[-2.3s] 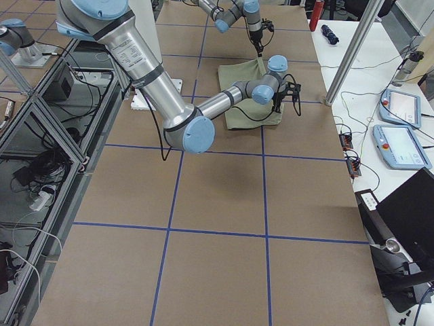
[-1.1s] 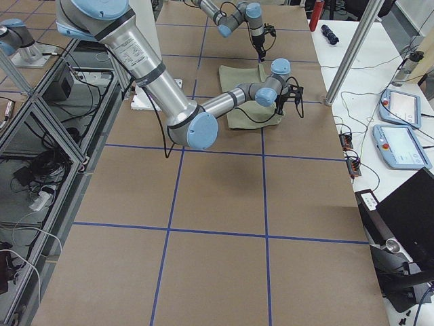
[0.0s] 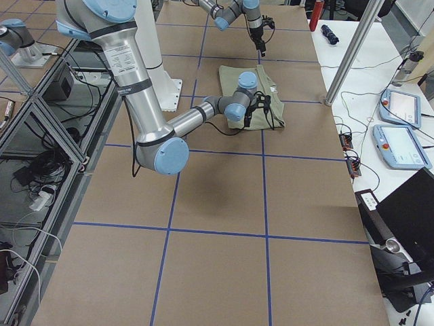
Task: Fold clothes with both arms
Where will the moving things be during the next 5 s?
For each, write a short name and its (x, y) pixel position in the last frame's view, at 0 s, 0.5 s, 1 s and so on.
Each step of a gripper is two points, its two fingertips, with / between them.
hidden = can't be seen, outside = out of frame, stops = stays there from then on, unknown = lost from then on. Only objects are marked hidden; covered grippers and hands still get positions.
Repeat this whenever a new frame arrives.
olive green shirt: (250, 98) (250, 98) (248, 100) (241, 104) (234, 108) (225, 112) (216, 115) (210, 117) stops
robot's left gripper: (258, 51)/(263, 57) (257, 50)/(262, 56) (257, 49)/(262, 56) (257, 50)/(262, 56) (257, 49)/(262, 56) (258, 49)/(263, 55) (254, 50)/(259, 56) (231, 65)/(235, 71) (209, 77)/(213, 84) (212, 79)/(216, 86) (215, 83)/(217, 87)
robot's right gripper: (251, 112)/(248, 126) (239, 117)/(237, 131) (236, 120)/(235, 129) (234, 125)/(234, 125) (213, 127)/(213, 128) (173, 126)/(173, 127) (166, 116)/(164, 125) (196, 106)/(190, 121) (215, 103)/(209, 118) stops

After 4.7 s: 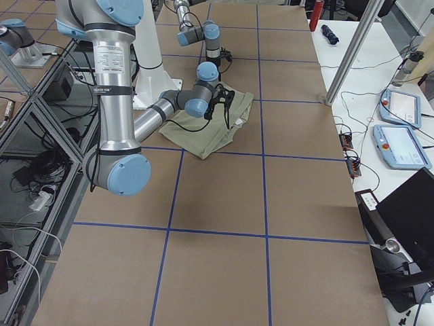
olive green shirt: (210, 117) (214, 115) (218, 112) (230, 109) (244, 106) (249, 105) stops
robot's left gripper: (214, 81)/(218, 87) (217, 84)/(217, 86) (230, 79)/(231, 80) (256, 78)/(256, 79) (279, 82)/(279, 83) (288, 85)/(288, 86) (291, 74)/(294, 80) (280, 55)/(281, 61) (260, 34)/(259, 38) (257, 31)/(256, 36) (257, 32)/(256, 36)
robot's right gripper: (217, 103)/(211, 118) (218, 103)/(211, 118) (219, 103)/(213, 119) (220, 105)/(214, 120) (222, 107)/(215, 122) (223, 106)/(216, 121) (228, 105)/(223, 120) (237, 105)/(236, 117) (242, 110)/(244, 121) (245, 112)/(247, 122) (244, 114)/(247, 124)

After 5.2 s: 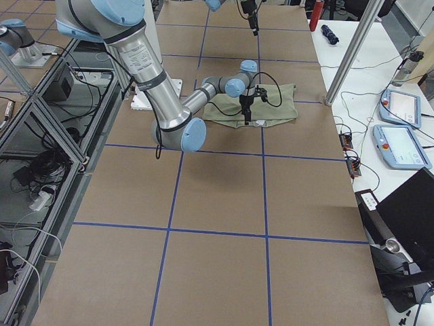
robot's right gripper: (243, 115)/(246, 125) (243, 116)/(246, 126) (244, 117)/(247, 127) (245, 116)/(248, 126) (245, 117)/(247, 127) (246, 120)/(248, 130) (245, 125)/(248, 136) (247, 123)/(250, 134) (254, 115)/(258, 125) (259, 118)/(264, 127) (264, 121)/(269, 131)

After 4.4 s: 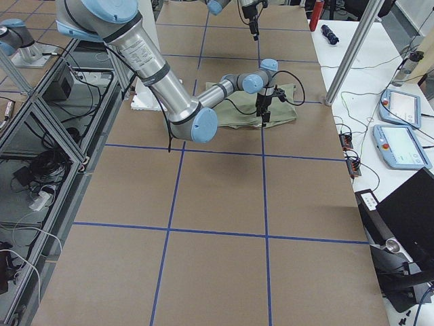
robot's left gripper: (258, 37)/(256, 41) (258, 37)/(256, 41) (258, 37)/(257, 41) (258, 37)/(257, 41) (258, 37)/(257, 41) (257, 38)/(256, 42) (239, 53)/(240, 56) (220, 70)/(223, 74) (212, 80)/(217, 85) (209, 83)/(214, 88) (210, 85)/(213, 89)
robot's right gripper: (258, 117)/(263, 127) (263, 122)/(269, 131) (269, 121)/(275, 130) (275, 122)/(281, 131) (282, 125)/(288, 135) (283, 116)/(289, 126) (266, 106)/(270, 117) (245, 104)/(247, 116) (241, 102)/(242, 115) stops

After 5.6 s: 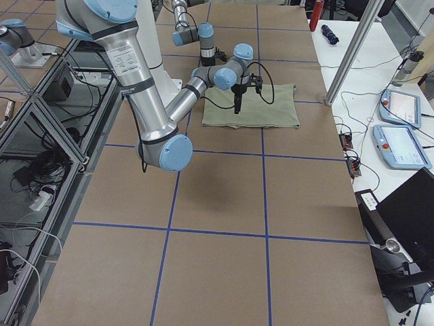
olive green shirt: (250, 105) (250, 105) (250, 105) (250, 105) (250, 105) (250, 105) (250, 105) (251, 105) (248, 104) (242, 102) (236, 100)
robot's left gripper: (211, 87)/(211, 88) (210, 86)/(210, 86) (210, 85)/(210, 86) (209, 86)/(209, 86) (208, 86)/(208, 86) (208, 86)/(208, 86) (208, 86)/(208, 86) (208, 86)/(208, 86) (205, 80)/(206, 80) (193, 67)/(193, 67) (192, 66)/(192, 67)
robot's right gripper: (236, 100)/(236, 113) (225, 94)/(221, 106) (219, 102)/(210, 112) (213, 115)/(203, 124) (211, 116)/(202, 124) (209, 117)/(202, 123) (209, 117)/(204, 122) (210, 116)/(209, 117) (208, 109)/(207, 110) (196, 95)/(196, 96) (198, 95)/(197, 96)

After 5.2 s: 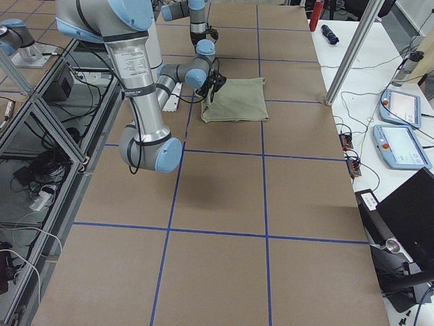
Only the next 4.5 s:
olive green shirt: (234, 100) (239, 100) (243, 100) stops
robot's left gripper: (201, 68)/(201, 68) (231, 73)/(232, 73) (248, 75)/(249, 75) (264, 67)/(268, 71) (268, 57)/(273, 63) (271, 46)/(274, 52) (273, 41)/(275, 48) (271, 40)/(273, 47) (271, 40)/(273, 47) (272, 36)/(274, 43)
robot's right gripper: (206, 96)/(205, 97) (230, 101)/(229, 102) (248, 104)/(247, 105) (264, 106)/(258, 113) (269, 96)/(260, 108) (247, 88)/(242, 100) (238, 89)/(236, 100) (249, 91)/(248, 101) (267, 93)/(267, 104) (279, 94)/(279, 105)

